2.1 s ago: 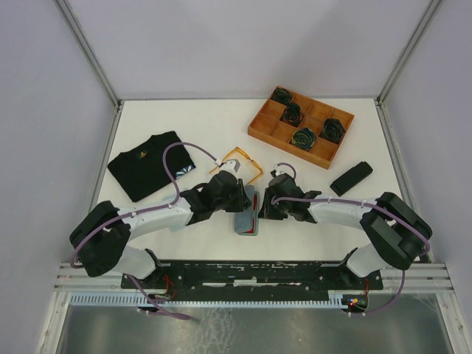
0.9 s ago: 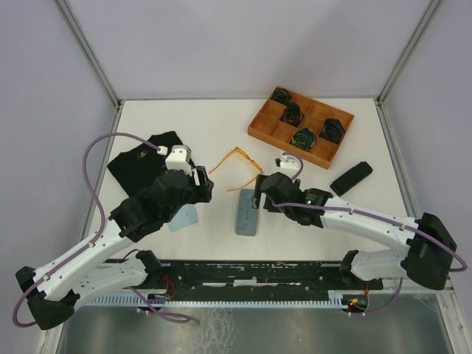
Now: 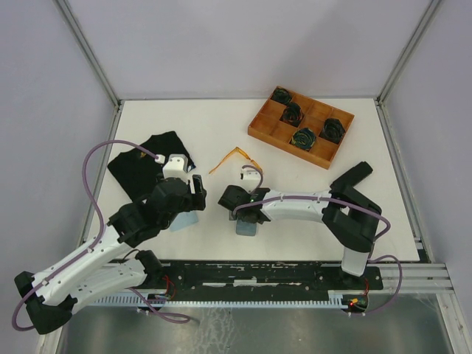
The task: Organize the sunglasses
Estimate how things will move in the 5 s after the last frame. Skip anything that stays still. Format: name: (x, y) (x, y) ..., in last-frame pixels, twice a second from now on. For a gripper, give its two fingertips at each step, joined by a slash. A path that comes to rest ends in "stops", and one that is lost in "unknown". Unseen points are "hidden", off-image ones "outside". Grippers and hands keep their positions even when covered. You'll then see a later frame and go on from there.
blue-grey glasses case: (248, 212) (254, 215) (273, 193) (279, 177) (278, 171) stops
black folding glasses case: (351, 178) (351, 178) (351, 178) (351, 178) (351, 178) (351, 178) (351, 178) (351, 178) (351, 178) (352, 173) (325, 167)
robot's right gripper: (239, 213)/(260, 213) (246, 214)/(265, 214) (274, 192)/(293, 193) (271, 179)/(289, 179) (269, 170)/(289, 169) (280, 158)/(303, 160) (347, 168)/(366, 185) (341, 170)/(359, 186) (342, 172)/(356, 184) (344, 174)/(355, 183) (328, 161)/(341, 169)

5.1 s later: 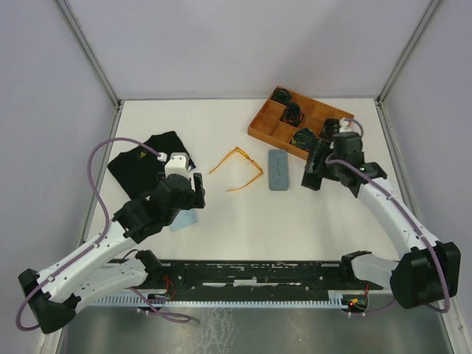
black folding glasses case: (316, 166) (270, 210) (262, 214) (256, 217) (254, 217) stops
robot's left gripper: (182, 190)/(203, 191) (181, 190)/(202, 190) (182, 190)/(204, 191) (182, 190)/(204, 191) (182, 191)/(204, 191) (183, 191)/(204, 192) (183, 191)/(204, 192) (183, 190)/(204, 191) (183, 190)/(204, 191) (184, 191)/(205, 192) (204, 200)/(223, 201)
robot's right gripper: (306, 167)/(320, 171) (263, 214)/(277, 211) (248, 221)/(264, 217) (248, 223)/(266, 219) (248, 224)/(263, 221) (247, 221)/(262, 219) (248, 221)/(260, 220) (245, 222)/(264, 219) (246, 224)/(261, 221) (245, 221)/(259, 219) (248, 219)/(260, 220)

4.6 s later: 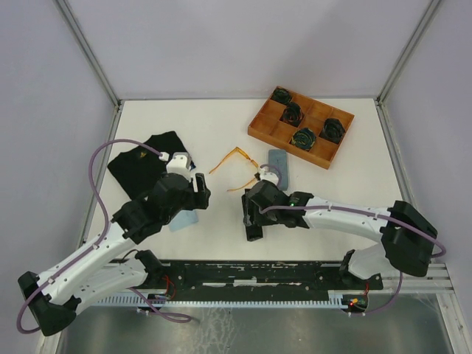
black folding glasses case: (253, 216) (252, 213) (247, 204) (244, 199) (242, 199) (232, 194) (232, 194) (242, 205) (247, 213) stops
robot's left gripper: (188, 190)/(209, 192) (212, 203)/(230, 204) (226, 204)/(240, 205) (234, 205)/(241, 206) (237, 205)/(238, 205) (225, 200)/(226, 200) (224, 200)/(225, 200) (234, 205)/(235, 205) (235, 208)/(238, 212) (230, 201)/(240, 211) (213, 217)/(226, 222)
robot's right gripper: (246, 219)/(260, 218) (247, 217)/(258, 219) (244, 209)/(252, 212) (243, 205)/(248, 207) (244, 206)/(249, 207) (253, 203)/(257, 201) (290, 182)/(290, 185) (299, 183)/(319, 193) (299, 196)/(325, 201) (278, 206)/(302, 204) (259, 200)/(271, 195)

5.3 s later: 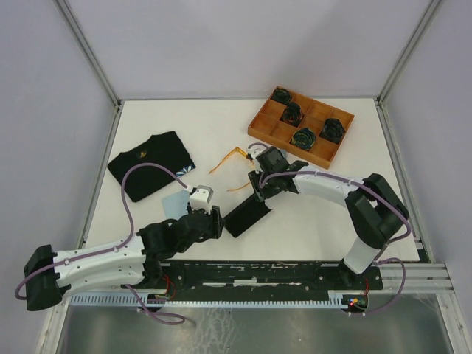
black folding glasses case: (248, 215) (248, 215) (248, 210) (248, 204) (248, 206) (252, 204) (258, 203) (256, 202) (253, 200) stops
robot's left gripper: (212, 218)/(225, 221) (214, 215)/(227, 218) (233, 198)/(247, 202) (243, 203)/(254, 206) (236, 214)/(245, 217) (236, 211)/(247, 214) (223, 200)/(237, 202) (198, 208)/(213, 208) (187, 210)/(203, 209) (182, 213)/(195, 210) (185, 221)/(197, 218)
robot's right gripper: (257, 198)/(264, 194) (258, 197)/(259, 197) (263, 199)/(263, 199) (266, 195)/(266, 195) (268, 197)/(268, 197) (274, 197)/(274, 197) (282, 193)/(282, 193) (278, 194)/(278, 194) (269, 192)/(277, 192) (273, 185)/(284, 184) (276, 193)/(286, 191)

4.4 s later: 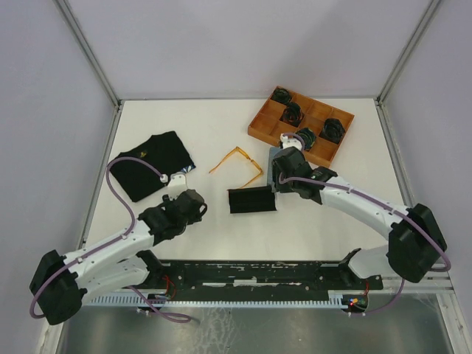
light blue cleaning cloth: hidden hidden (180, 211) (182, 211) (189, 213) (218, 227) (247, 235) stops
robot's left gripper: (181, 212)/(196, 210) (184, 220)/(197, 217) (188, 220)/(200, 218) (186, 219)/(201, 216) (193, 221)/(208, 219) (225, 234)/(241, 235) (266, 236)/(282, 239) (260, 217)/(274, 221) (224, 216)/(236, 218) (225, 219)/(234, 221) (229, 217)/(238, 219)
robot's right gripper: (273, 184)/(284, 183) (276, 193)/(286, 191) (276, 195)/(286, 193) (275, 196)/(285, 194) (275, 196)/(285, 194) (278, 197)/(288, 196) (297, 206)/(308, 206) (305, 207)/(317, 210) (289, 218)/(299, 219) (272, 226)/(280, 228) (271, 226)/(278, 228)

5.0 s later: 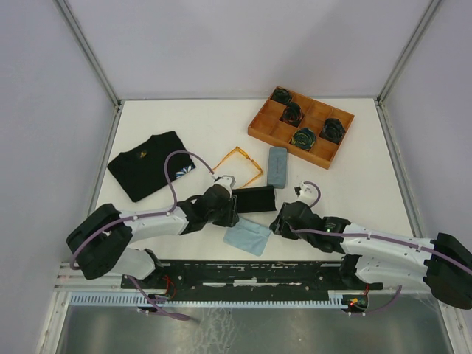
light blue cleaning cloth: (248, 236) (248, 236) (248, 236) (242, 236) (237, 235) stops
robot's left gripper: (229, 217)/(238, 219) (233, 216)/(239, 218) (237, 217)/(237, 217) (230, 218)/(230, 218) (219, 221)/(219, 221) (218, 223)/(218, 223) stops
robot's right gripper: (271, 226)/(278, 228) (270, 226)/(278, 228) (270, 225)/(278, 227) (267, 227)/(275, 229) (254, 230)/(262, 230) (249, 229)/(258, 230) (247, 229)/(256, 229) (246, 227)/(255, 228) (245, 227)/(254, 227) stops

